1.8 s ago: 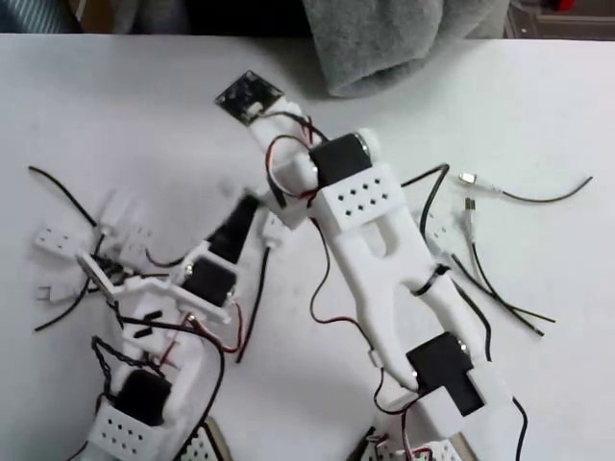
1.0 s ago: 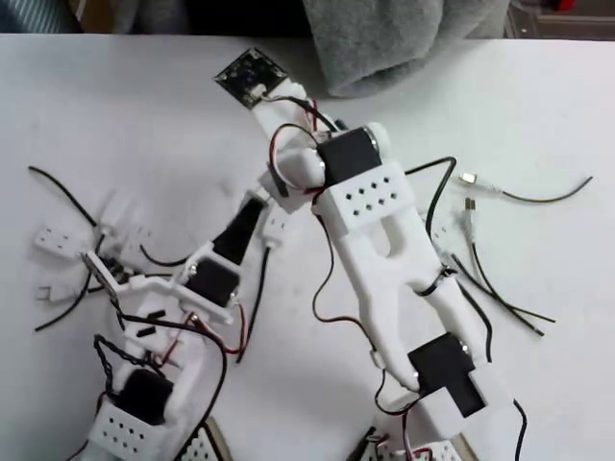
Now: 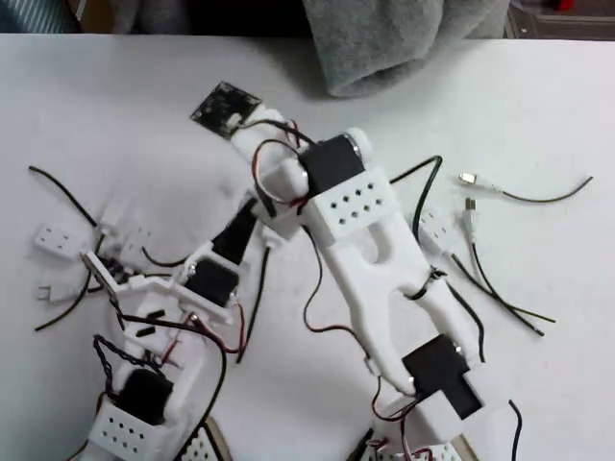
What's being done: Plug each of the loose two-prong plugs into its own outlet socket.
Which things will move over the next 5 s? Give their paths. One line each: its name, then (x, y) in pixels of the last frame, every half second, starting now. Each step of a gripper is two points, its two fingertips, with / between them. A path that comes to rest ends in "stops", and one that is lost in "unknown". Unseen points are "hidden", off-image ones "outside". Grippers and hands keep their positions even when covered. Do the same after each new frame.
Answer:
white two-prong plug with black cord: (226, 223) (204, 221) (208, 226) (211, 231) (206, 224) (200, 217) (194, 209) (210, 206) (225, 203) (234, 202) hidden
left gripper: (249, 194)/(264, 204) (235, 193)/(250, 199) (235, 202)/(250, 208) (235, 210)/(251, 217) (225, 207)/(240, 213) (214, 203)/(228, 209) (204, 200)/(217, 205) (225, 205)/(238, 211) (246, 210)/(259, 217) (258, 212)/(270, 220) (256, 210)/(269, 218)
right gripper: (262, 213)/(281, 202) (256, 206)/(274, 195) (343, 234)/(361, 226) (430, 262)/(448, 257) (429, 274)/(445, 270) (427, 286)/(443, 283) (426, 298)/(440, 296) (430, 297)/(445, 295) (435, 296)/(449, 295) stops

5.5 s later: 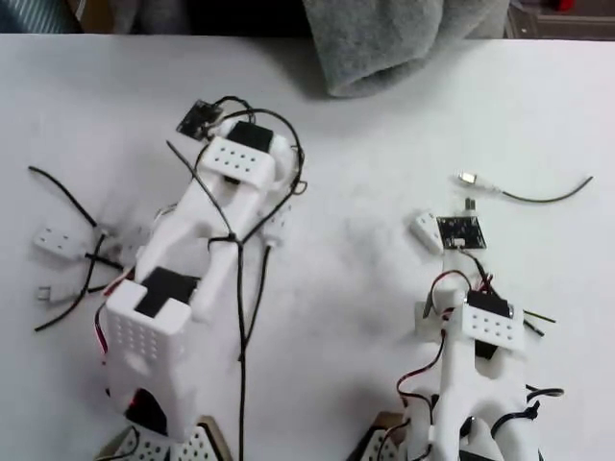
white outlet socket with black cord: (269, 246) (269, 246) (269, 246) (270, 229) (256, 252) (253, 252) (245, 243) (242, 238) (241, 239) (214, 224) (214, 221)
white outlet socket with black cord: (82, 252) (82, 252) (82, 252) (82, 252) (82, 252) (82, 252) (80, 251) (69, 251) stops
left gripper: (255, 208)/(267, 216) (259, 211)/(271, 219) (259, 212)/(272, 220) (260, 207)/(273, 215) (263, 216)/(275, 225) (263, 219)/(276, 228) (262, 222)/(277, 233) (262, 229)/(276, 248) (258, 232)/(285, 270) (235, 224)/(258, 260) (234, 217)/(257, 248)

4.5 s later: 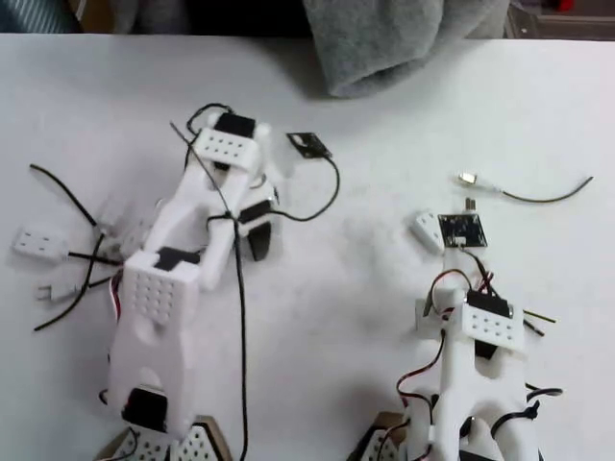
white outlet socket with black cord: (214, 224) (214, 221) (197, 178) (178, 161) (182, 148) (202, 125) stops
white two-prong plug with black cord: hidden hidden (229, 108) (211, 98) (204, 92) (213, 93) stops
white outlet socket with black cord: (64, 251) (64, 251) (64, 251) (64, 251) (64, 251) (64, 251) (64, 251) (64, 251) (61, 255) (58, 259) (48, 224)
left gripper: (235, 224)/(258, 260) (234, 217)/(257, 248) (225, 162)/(246, 183) (207, 139)/(229, 157) (156, 137)/(180, 153) (86, 134)/(113, 146) (0, 196)/(24, 191) (29, 258)/(56, 243) (31, 255)/(54, 242) (33, 252)/(53, 240) (23, 211)/(40, 200)

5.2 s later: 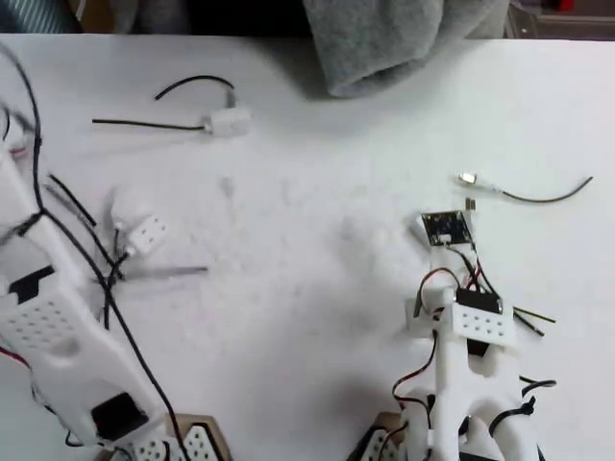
white outlet socket with black cord: (40, 187) (37, 115) (258, 165) (275, 229) (275, 259) stops
left gripper: (12, 173)/(28, 161) (13, 96)/(33, 86) (251, 134)/(274, 139) (276, 202)/(298, 212) (279, 231)/(306, 250) (245, 206)/(276, 225) (189, 161)/(222, 174) (60, 182)/(90, 175) (54, 254)/(86, 241) (55, 277)/(81, 256) (56, 301)/(76, 271)
right gripper: (428, 291)/(442, 290) (428, 291)/(442, 290) (428, 291)/(442, 290) (442, 293)/(456, 293) (444, 292)/(458, 293) (441, 292)/(455, 292) (439, 292)/(454, 292) stops

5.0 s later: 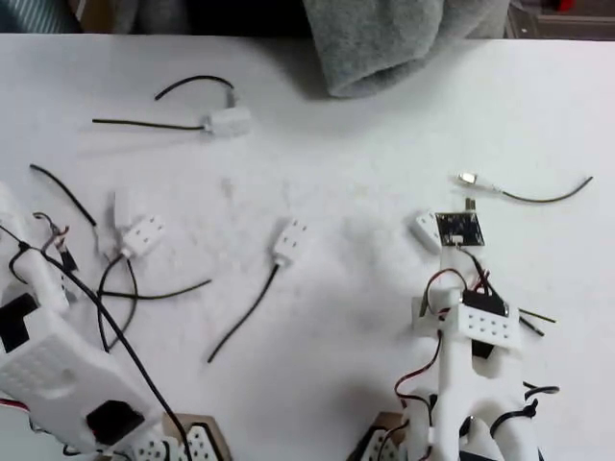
white two-prong plug with black cord: (100, 294) (99, 291) (94, 290) (80, 285) (65, 254) (104, 228) (158, 233) (197, 239) (221, 240) stops
left gripper: (56, 301)/(76, 271) (59, 298)/(75, 271) (61, 288)/(75, 274) (60, 273)/(73, 269) (63, 230)/(77, 233) (112, 195)/(128, 199) (173, 190)/(189, 195) (208, 197)/(232, 204) (225, 210)/(256, 217) stops
right gripper: (434, 291)/(449, 291) (434, 291)/(449, 291) (434, 291)/(449, 291) (434, 291)/(449, 291) (434, 291)/(449, 291) (434, 291)/(449, 291) (434, 291)/(449, 291) (434, 291)/(449, 291) (433, 284)/(448, 284) (428, 246)/(444, 243) (370, 218)/(388, 207)

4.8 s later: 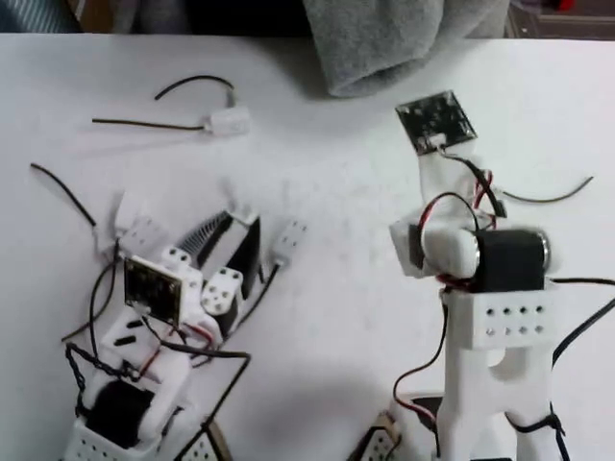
white two-prong plug with black cord: (225, 242) hidden hidden hidden (237, 244) (235, 246) (235, 241) (235, 239) (215, 231) (221, 226) (261, 219)
left gripper: (229, 211)/(259, 217) (231, 212)/(260, 219) (233, 213)/(260, 220) (234, 213)/(260, 221) (236, 213)/(260, 222) (236, 215)/(259, 223) (237, 217)/(254, 223) (237, 217)/(252, 223) (218, 206)/(233, 212) (234, 194)/(248, 192) (280, 202)/(293, 206)
right gripper: (424, 204)/(441, 198) (290, 240)/(307, 222) (223, 248)/(242, 221) (258, 214)/(281, 184) (276, 193)/(302, 159) (227, 224)/(254, 185) (251, 212)/(270, 189) (284, 198)/(298, 182) (398, 216)/(413, 207) (433, 269)/(448, 266) (445, 287)/(459, 287)

